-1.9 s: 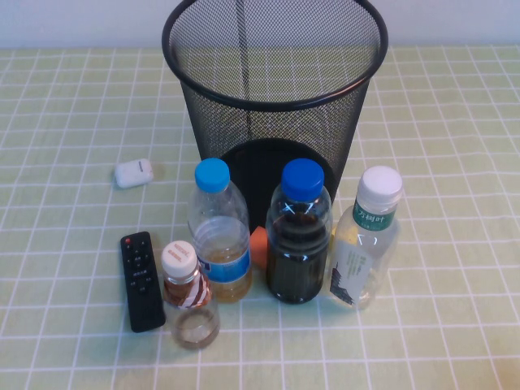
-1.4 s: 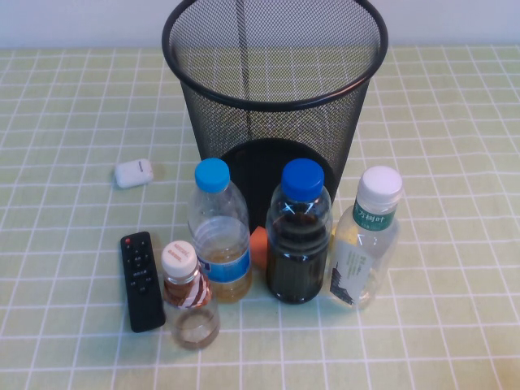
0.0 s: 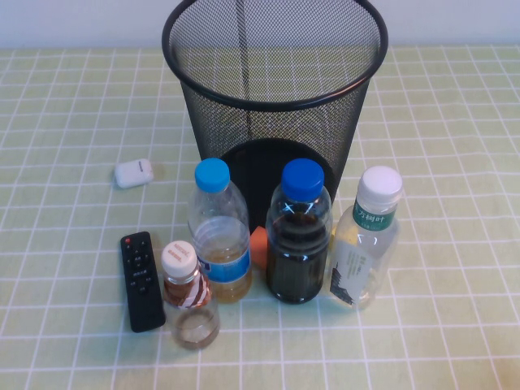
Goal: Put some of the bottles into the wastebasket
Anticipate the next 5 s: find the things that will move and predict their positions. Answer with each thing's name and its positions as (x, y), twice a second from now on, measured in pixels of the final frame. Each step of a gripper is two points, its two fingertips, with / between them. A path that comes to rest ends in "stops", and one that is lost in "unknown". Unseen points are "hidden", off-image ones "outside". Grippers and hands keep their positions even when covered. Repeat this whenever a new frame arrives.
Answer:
robot's left gripper: outside outside outside outside outside outside (54, 255)/(54, 255) (80, 219)/(80, 219) (122, 231)/(122, 231) (199, 339)/(199, 339) (210, 355)/(210, 355)

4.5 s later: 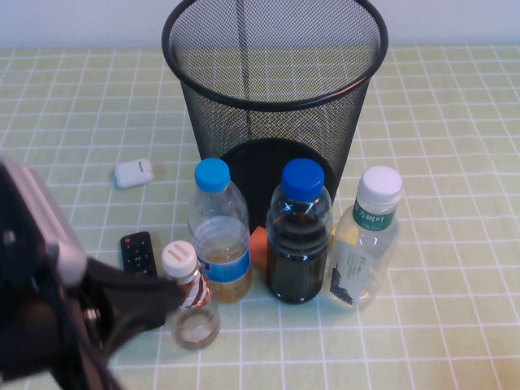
robot's left gripper: (199, 339)/(199, 339) (210, 355)/(210, 355) (118, 291)/(118, 291) (140, 374)/(145, 379) (172, 346)/outside (159, 291)/(208, 332) (165, 277)/(215, 309) (178, 269)/(227, 296) (191, 277)/(239, 304) (206, 279)/(242, 298) (208, 287)/(231, 299)

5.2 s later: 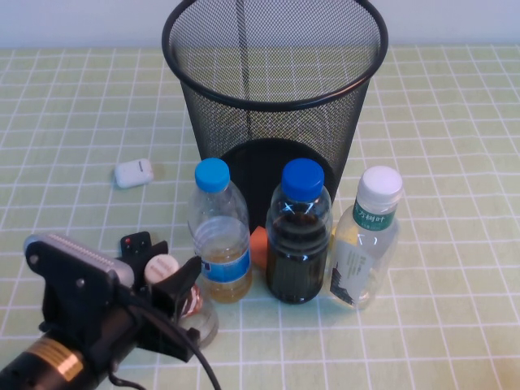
small Nescafe bottle with brown label: (182, 301) (150, 274) (118, 247) (101, 233) (149, 270) (166, 294) (135, 298) (66, 225) (110, 58) (196, 22) (234, 42)
robot's left gripper: (196, 294)/(220, 306) (173, 295)/(196, 307) (116, 222)/(145, 231) (108, 212)/(137, 226) (152, 237)/(178, 253) (187, 276)/(210, 293) (164, 292)/(187, 309) (63, 169)/(95, 185) outside outside (338, 5)/(359, 17)

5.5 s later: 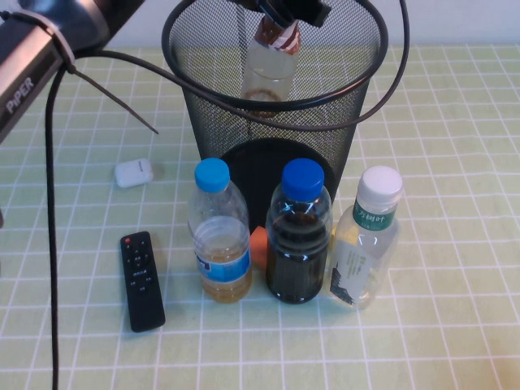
small Nescafe bottle with brown label: (271, 62) (272, 105) (273, 147) (274, 173) (276, 174) stops
robot's left gripper: (341, 31)/(360, 43) (334, 59)/(359, 75) (322, 41)/(335, 49) (284, 10)/(284, 10) (200, 57)/(201, 57) (181, 108)/(182, 108) (184, 95)/(184, 96) (184, 95)/(184, 95) (184, 95)/(184, 96) (183, 99)/(183, 99) (102, 169)/(102, 169)
robot's right gripper: outside outside outside outside (377, 252)/(377, 252) (440, 214)/(441, 214) (444, 252)/(474, 231) (374, 209)/(431, 181) (365, 186)/(420, 165) (361, 179)/(402, 164) (388, 165)/(388, 165)

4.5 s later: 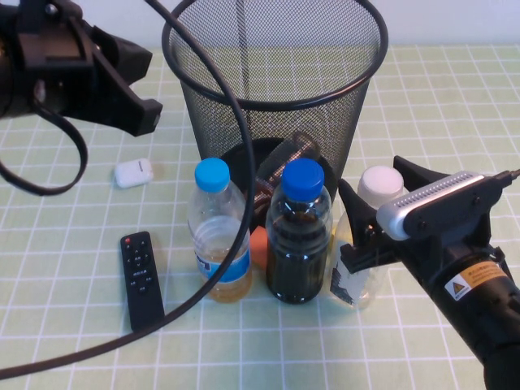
small Nescafe bottle with brown label: (279, 175) (279, 175) (279, 175) (279, 175) (279, 175) (279, 175) (274, 173) (267, 169) stops
clear bottle with white cap and green neck label: (365, 240) (372, 237) (411, 146) (431, 31) (305, 27) (282, 68) (281, 117) (262, 155) stops
robot's left gripper: (183, 98)/(184, 98) (112, 162)/(112, 162) (37, 312)/(37, 312) (77, 376)/(77, 376) (79, 388)/(79, 388) (79, 388)/(79, 388) (79, 388)/(79, 388) (79, 388)/(79, 388) (79, 388)/(79, 388) (79, 388)/(79, 388) outside
robot's right gripper: (360, 180)/(403, 164) (385, 167)/(387, 167) (498, 85)/(498, 85) outside outside outside outside outside outside outside (510, 107)/(510, 106)

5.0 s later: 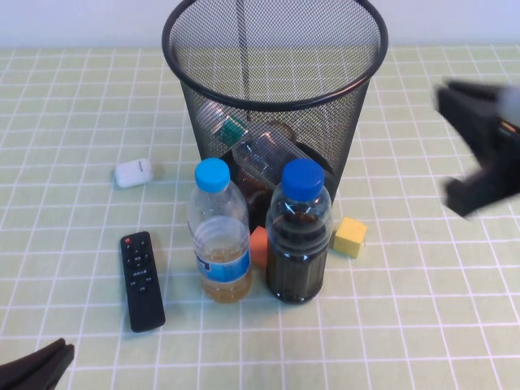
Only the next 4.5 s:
robot's left gripper: outside outside outside outside outside outside outside (76, 384)/(76, 384) outside outside

